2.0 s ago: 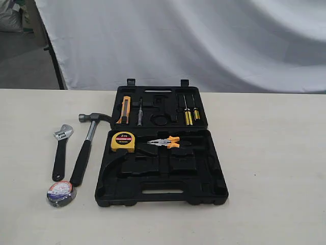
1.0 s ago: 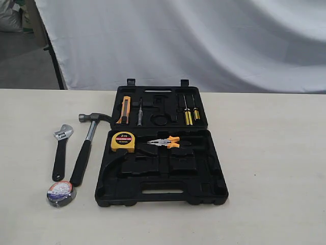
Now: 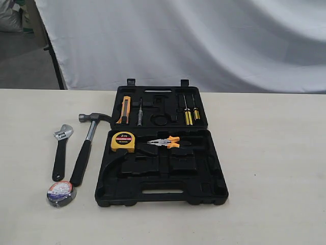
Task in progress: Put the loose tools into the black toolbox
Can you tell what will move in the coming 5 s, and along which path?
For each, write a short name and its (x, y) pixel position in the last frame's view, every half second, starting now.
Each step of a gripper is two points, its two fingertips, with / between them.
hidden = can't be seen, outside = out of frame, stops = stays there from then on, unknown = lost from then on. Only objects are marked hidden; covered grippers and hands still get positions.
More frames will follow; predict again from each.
robot's right gripper: outside outside outside (276, 179)/(276, 179) (237, 172)/(237, 172) (228, 142)/(228, 142) (92, 162)/(92, 162) (40, 199)/(72, 182) (38, 198)/(69, 178) (42, 204)/(71, 184) (43, 207)/(71, 186)

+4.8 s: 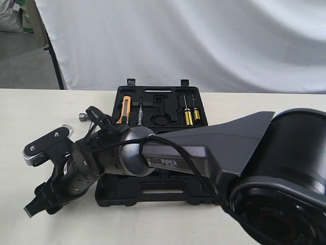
roll of electrical tape: hidden hidden hidden (144, 120) hidden hidden (161, 118) (161, 118) hidden hidden (161, 118)
robot's right gripper: (43, 206)/(71, 185) (46, 211)/(70, 193) (57, 164)/(85, 147) (138, 124)/(158, 118) (147, 116)/(165, 112) (151, 117)/(169, 113) (149, 112)/(179, 109) (151, 99)/(151, 99) (92, 132)/(92, 132) (75, 153)/(99, 143) (74, 144)/(96, 135)

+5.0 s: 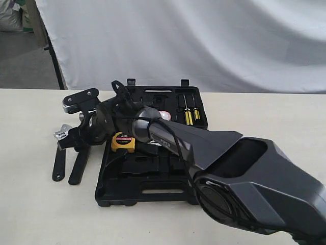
claw hammer with black grip: (87, 145) (84, 149) (78, 153) (80, 148) (100, 148) (121, 152) (125, 150) (121, 147) (121, 148) (126, 140) (142, 144)
adjustable wrench with black handle: (61, 152) (60, 156) (57, 170) (59, 185) (65, 192) stops
robot's right gripper: (74, 144)/(96, 135) (74, 150)/(85, 145) (66, 160)/(76, 156) (64, 146)/(74, 142) (95, 146)/(104, 142) (118, 150)/(126, 145) (118, 149)/(126, 144) (96, 142)/(120, 126) (98, 142)/(119, 128) (108, 129)/(113, 126) (100, 114)/(106, 109)

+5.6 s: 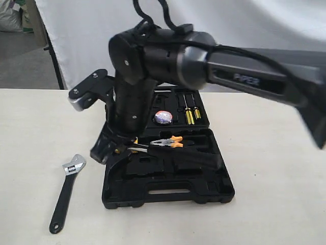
claw hammer with black grip: (163, 153) (166, 168) (166, 175) (164, 174) stops
robot's right gripper: (119, 148)/(124, 142) (129, 178)/(132, 170) (130, 184)/(130, 175) (125, 190)/(126, 155) (154, 172)/(154, 172) (142, 128)/(143, 128) (147, 175)/(147, 175) (131, 137)/(132, 137) (140, 177)/(140, 177) (141, 183)/(141, 183) (138, 164)/(138, 164)

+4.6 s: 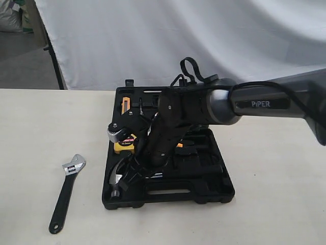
adjustable wrench with black handle: (66, 193) (66, 193) (66, 193) (66, 193) (66, 193) (66, 193) (66, 194) (67, 196) (65, 208) (76, 217) (81, 220)
robot's right gripper: (140, 183)/(140, 183) (135, 151)/(135, 150) (151, 181)/(151, 181) (136, 137)/(136, 137) (143, 177)/(144, 177) (65, 174)/(91, 160) (57, 187)/(84, 171) (55, 192)/(81, 174) (49, 218)/(60, 205) (63, 230)/(69, 216) (63, 230)/(70, 217)

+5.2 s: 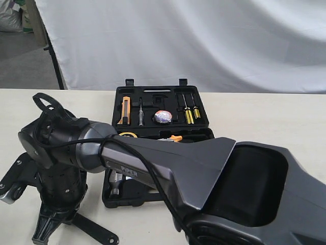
adjustable wrench with black handle: (81, 220) (81, 220) (81, 220) (81, 220) (98, 216) (120, 204) (156, 180) (178, 163) (178, 163) (178, 160) (177, 157)
robot's right gripper: (63, 230)/(70, 217) (51, 231)/(70, 203) (43, 199)/(67, 179) (35, 211)/(61, 194) (56, 222)/(75, 206) (72, 183)/(91, 170) (135, 148)/(151, 141) (150, 134)/(150, 134) (148, 135)/(163, 127) (147, 154)/(167, 149) (143, 157)/(158, 147)

